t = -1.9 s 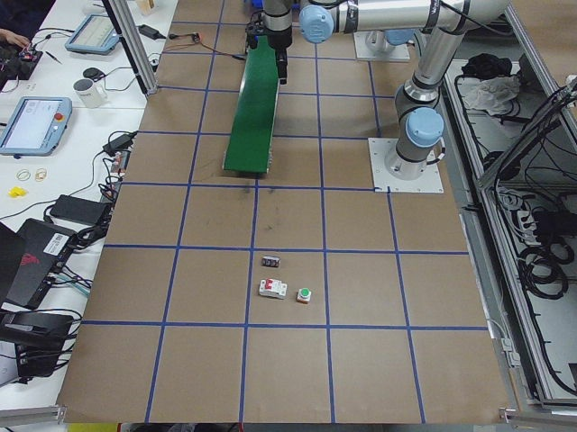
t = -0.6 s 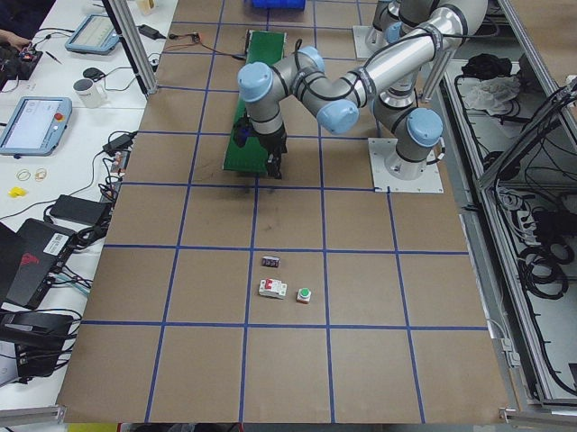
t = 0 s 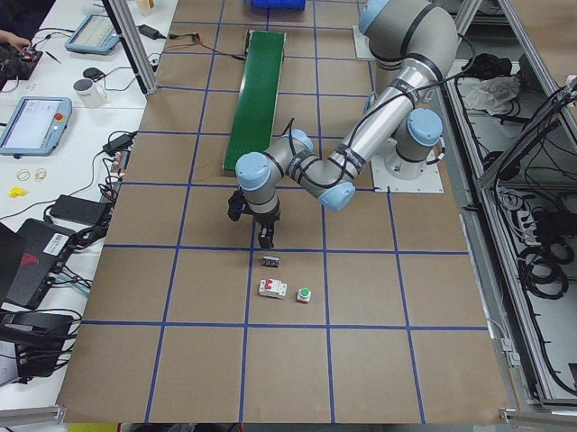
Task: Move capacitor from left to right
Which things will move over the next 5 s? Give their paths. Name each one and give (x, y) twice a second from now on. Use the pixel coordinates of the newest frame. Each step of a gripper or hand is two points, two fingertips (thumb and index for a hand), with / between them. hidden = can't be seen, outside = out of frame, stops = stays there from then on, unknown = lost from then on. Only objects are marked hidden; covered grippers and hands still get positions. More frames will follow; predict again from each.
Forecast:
dark cylindrical capacitor: (270, 262) (270, 262) (270, 262) (270, 261) (269, 256) (268, 252) (262, 227) (249, 167) (244, 142) (247, 151) (248, 149)
robot's left gripper: (271, 244)/(276, 219) (271, 258)/(276, 234) (272, 261)/(276, 239) (272, 268)/(277, 251) (273, 269)/(277, 255) (275, 265)/(277, 257) (266, 232)/(269, 223) (250, 165)/(252, 158) (249, 148)/(251, 141) (251, 157)/(252, 150) (252, 160)/(253, 152)

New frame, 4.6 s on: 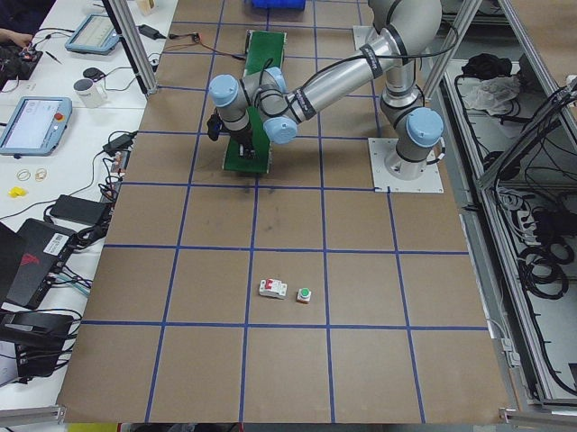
dark cylindrical capacitor: (247, 153) (248, 149) (249, 144) (252, 134) (253, 127) (254, 120) (256, 112) (257, 103) (258, 95) (260, 88) (261, 81)
rubber band: (23, 175) (23, 175) (23, 175) (23, 175) (23, 175) (23, 174) (15, 170) (6, 166) (9, 164) (18, 165) (23, 169)
human hand on the left: outside outside outside outside outside (1, 196)/(3, 191) (2, 185)/(5, 183) (3, 173)/(7, 175) (5, 166)/(9, 167) (10, 166)/(16, 167) (17, 169)/(24, 175)
robot's left gripper: (251, 158)/(252, 150) (253, 160)/(253, 149) (260, 146)/(258, 125) (268, 127)/(266, 108) (274, 113)/(273, 94) stops
robot's right gripper: (279, 1)/outside (279, 1)/outside (277, 2)/outside (265, 18)/(267, 7) (265, 32)/(266, 22) (266, 39)/(266, 29) (267, 41)/(267, 31) stops

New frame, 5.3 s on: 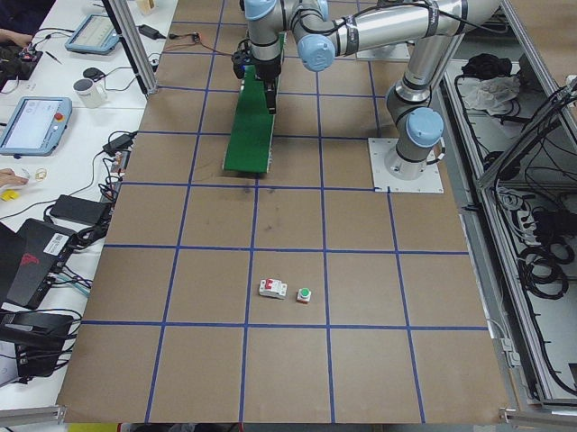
rubber band: (24, 174) (37, 176) stops
robot's right gripper: (267, 44)/(268, 35) (267, 45)/(268, 36) (266, 46)/(268, 38) (267, 50)/(269, 41) (268, 53)/(270, 44) (268, 47)/(269, 42) (261, 15)/(260, 10) outside outside outside outside

